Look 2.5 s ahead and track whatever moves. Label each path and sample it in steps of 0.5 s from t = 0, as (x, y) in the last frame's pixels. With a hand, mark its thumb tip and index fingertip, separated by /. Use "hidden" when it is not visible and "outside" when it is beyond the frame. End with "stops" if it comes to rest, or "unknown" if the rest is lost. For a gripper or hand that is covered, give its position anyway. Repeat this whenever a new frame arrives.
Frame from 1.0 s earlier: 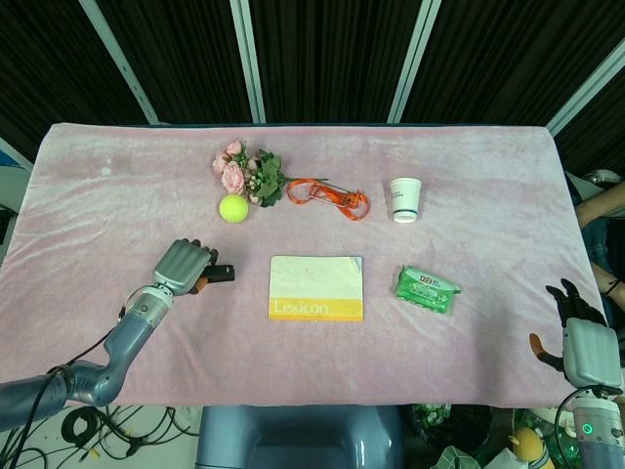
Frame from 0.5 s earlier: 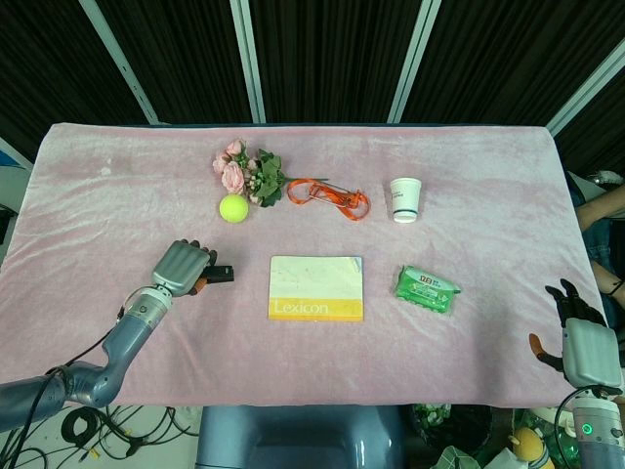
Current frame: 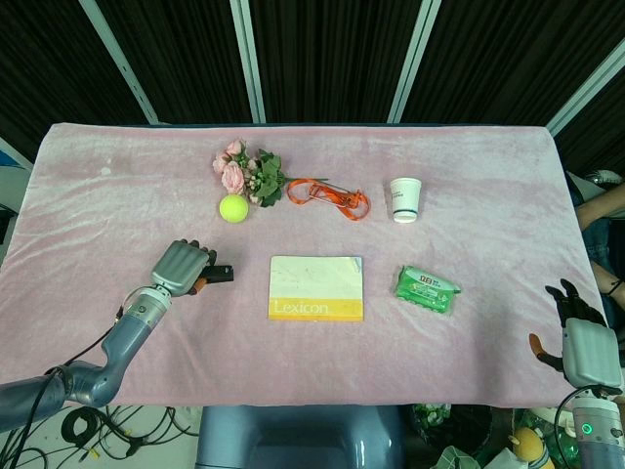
black stapler: (211, 275) (212, 269) (259, 261) (305, 275) (309, 280) (309, 280)
left robot hand: (204, 280)/(212, 263) (206, 275)/(213, 258) (251, 268)/(259, 250) (298, 279)/(309, 262) (301, 287)/(315, 265) (300, 288)/(322, 244)

